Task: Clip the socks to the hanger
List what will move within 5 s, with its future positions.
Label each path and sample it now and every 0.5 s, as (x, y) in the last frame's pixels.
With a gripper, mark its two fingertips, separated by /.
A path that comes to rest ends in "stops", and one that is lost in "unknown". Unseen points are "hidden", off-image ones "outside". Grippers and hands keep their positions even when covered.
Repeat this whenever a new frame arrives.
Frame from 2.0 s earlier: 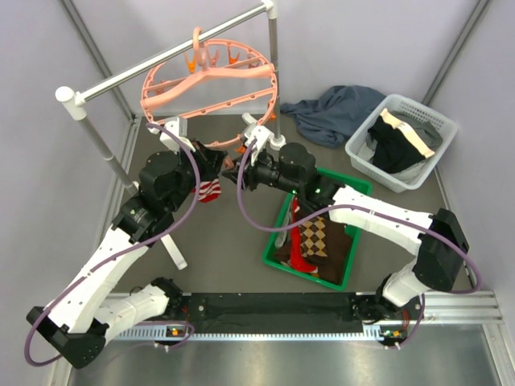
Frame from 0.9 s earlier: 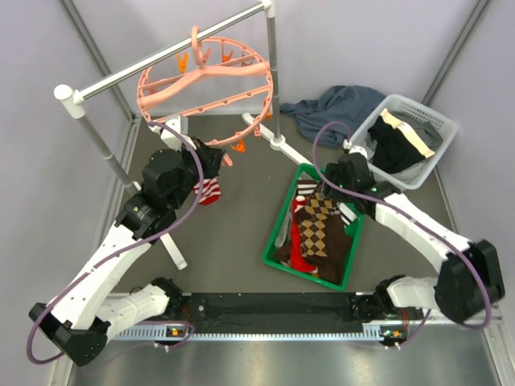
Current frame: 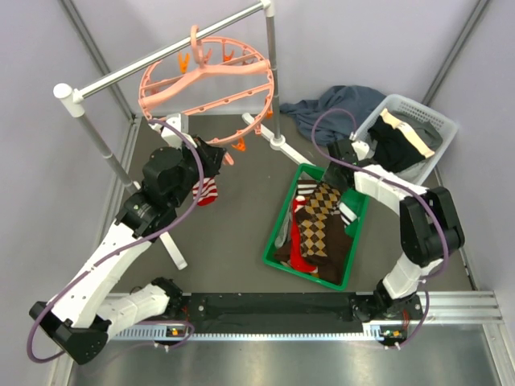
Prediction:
brown argyle sock: (317, 219) (317, 218) (318, 216) (315, 220) (315, 220) (315, 220) (308, 212) (273, 191) (252, 190) (246, 189) (246, 188)
robot's left gripper: (221, 148)/(222, 148) (222, 149)/(223, 148) (222, 148)/(222, 148) (221, 148)/(222, 148) (221, 148)/(222, 148) (222, 148)/(223, 148) (227, 146)/(228, 145) (232, 141)/(232, 141) (232, 138)/(233, 138) stops
robot's right gripper: (328, 180)/(336, 184) (329, 186)/(329, 186) (331, 176)/(331, 176) (318, 217)/(324, 217) (322, 221)/(329, 221) (324, 219)/(324, 219) (310, 173)/(310, 173) (261, 167)/(261, 167) (244, 165)/(245, 165) (241, 164)/(241, 164) (239, 160)/(240, 160)

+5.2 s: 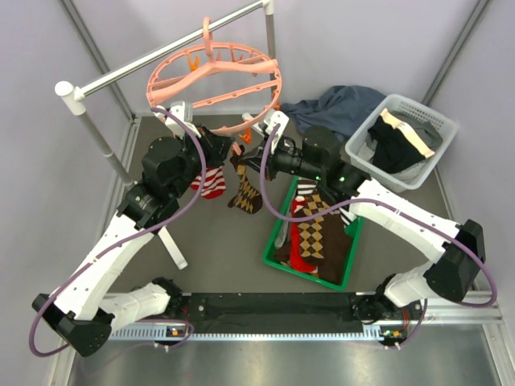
red and white striped sock: (204, 172) (203, 172) (208, 175) (201, 173) (200, 173) (201, 173) (202, 173) (203, 174) (197, 174) (188, 173) (186, 175)
brown argyle sock: (245, 187) (245, 186) (245, 182) (233, 179) (233, 185) (235, 183) (236, 180) (237, 180) (228, 182) (217, 187) (216, 188)
robot's left gripper: (230, 137)/(231, 137) (228, 138)/(231, 138) (218, 139)/(239, 138) (208, 139)/(233, 134) (203, 139)/(229, 135) (204, 140)/(230, 136) (206, 141)/(231, 138) (209, 142)/(235, 140) (208, 143)/(230, 141) (206, 146)/(225, 143) (190, 146)/(209, 141)
robot's right gripper: (239, 159)/(239, 159) (239, 159)/(239, 159) (237, 156)/(237, 155) (241, 158)/(249, 148) (245, 152)/(254, 137) (241, 152)/(248, 137) (241, 149)/(244, 138) (242, 148)/(243, 143) (229, 151)/(233, 145) stops

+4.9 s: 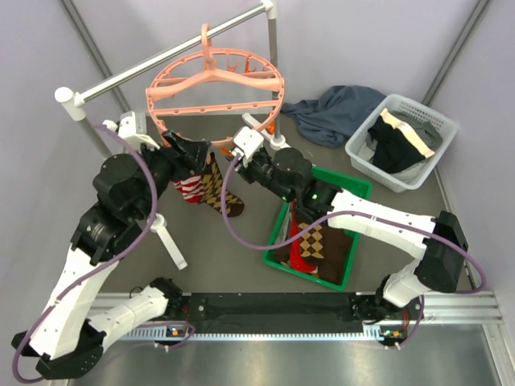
red and white striped sock: (186, 176) (188, 174) (188, 172) (184, 168) (180, 164) (177, 160) stops
brown argyle sock: (314, 224) (314, 224) (314, 224) (314, 224) (314, 224) (314, 224) (314, 224) (313, 226) (314, 235) (318, 248) (318, 245)
robot's left gripper: (189, 146)/(209, 141) (212, 148)/(231, 144) (214, 146)/(228, 142) (220, 145)/(228, 142) (221, 144)/(224, 143) stops
robot's right gripper: (227, 154)/(231, 149) (225, 155)/(229, 150) (224, 155)/(228, 150) (224, 155)/(229, 150) (228, 174)/(242, 159) (295, 185)/(316, 180) (318, 195)/(332, 197) (322, 200)/(322, 200) (318, 241)/(320, 241) (322, 237)/(336, 237) (329, 231)/(341, 234)

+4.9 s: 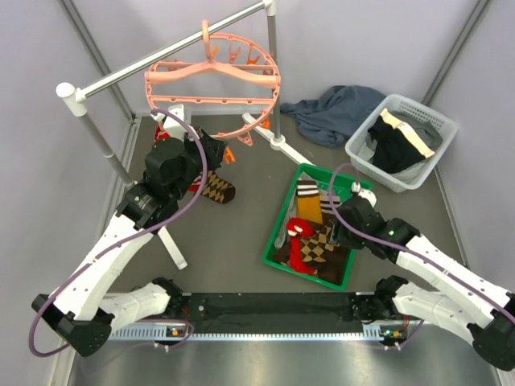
brown argyle sock: (318, 244) (316, 247) (317, 245) (319, 242) (319, 241) (318, 242) (319, 229) (327, 215) (325, 224) stops
red Christmas sock: (299, 244) (296, 244) (297, 244) (298, 244) (298, 244) (297, 244) (297, 242) (305, 230) stops
robot's right gripper: (329, 236)/(341, 238) (315, 240)/(326, 241) (319, 239)/(331, 241) (328, 231)/(339, 235) (332, 226)/(340, 231) (324, 233)/(326, 234) (333, 217)/(334, 217) (343, 182)/(345, 181) (324, 213)/(328, 212) (315, 214)/(332, 213) (321, 228)/(337, 228)

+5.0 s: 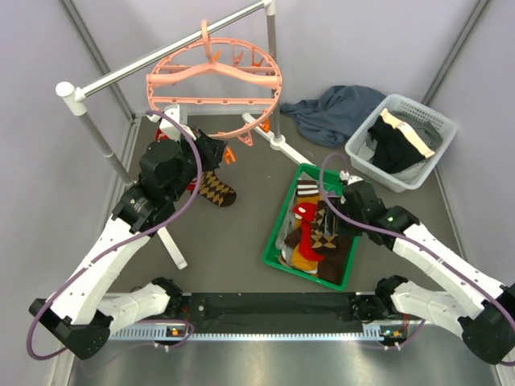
brown argyle sock: (324, 227) (326, 225) (324, 228) (325, 226) (326, 216) (327, 190) (299, 165) (258, 181) (250, 190) stops
robot's left gripper: (222, 142)/(224, 141) (222, 142)/(224, 141) (222, 142)/(225, 141) (222, 142)/(225, 141) (222, 142)/(225, 141) (224, 140)/(226, 140) (225, 132)/(228, 132) (224, 129)/(227, 128) (225, 134)/(228, 133) stops
robot's right gripper: (321, 228)/(337, 228) (324, 204)/(333, 206) (316, 213)/(322, 214) (321, 216)/(321, 216) (335, 174)/(335, 174) (331, 156)/(331, 156) (299, 131)/(300, 131) (246, 162)/(247, 162) (238, 161)/(239, 161) stops

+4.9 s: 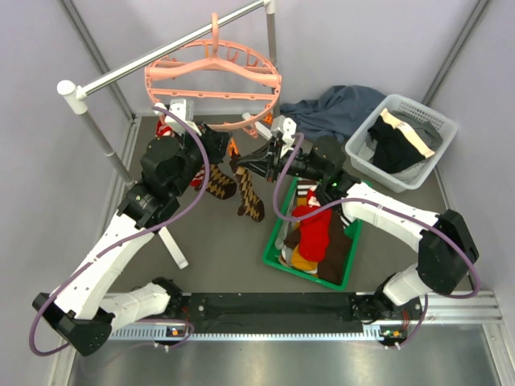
pink round clip hanger: (213, 84) (212, 84) (212, 84) (212, 84) (212, 84) (211, 84) (211, 84) (211, 84) (212, 85) (218, 91) (222, 95)
brown argyle sock: (216, 177) (218, 177) (219, 177) (218, 177) (220, 177) (221, 178) (223, 180) (221, 181) (219, 182) (214, 185) (209, 185)
brown argyle sock: (249, 191) (249, 190) (248, 189) (247, 187) (247, 186) (246, 184) (243, 178) (242, 176) (240, 173) (235, 181) (233, 183)
robot's left gripper: (227, 132)/(229, 132) (227, 133)/(230, 133) (229, 134)/(231, 134) (227, 134)/(229, 133) (231, 134)/(233, 134) (228, 134)/(236, 134) (214, 137)/(239, 133) (205, 136)/(232, 133) (204, 138)/(231, 135) (205, 139)/(233, 138) (212, 142)/(237, 144)
robot's right gripper: (237, 161)/(237, 161) (236, 160)/(237, 160) (236, 156)/(236, 156) (236, 155)/(236, 155) (236, 155)/(236, 155) (237, 153)/(237, 153) (239, 154)/(245, 142) (252, 147)/(263, 132) (240, 144)/(248, 132) (238, 145)/(240, 142) (229, 149)/(231, 146)

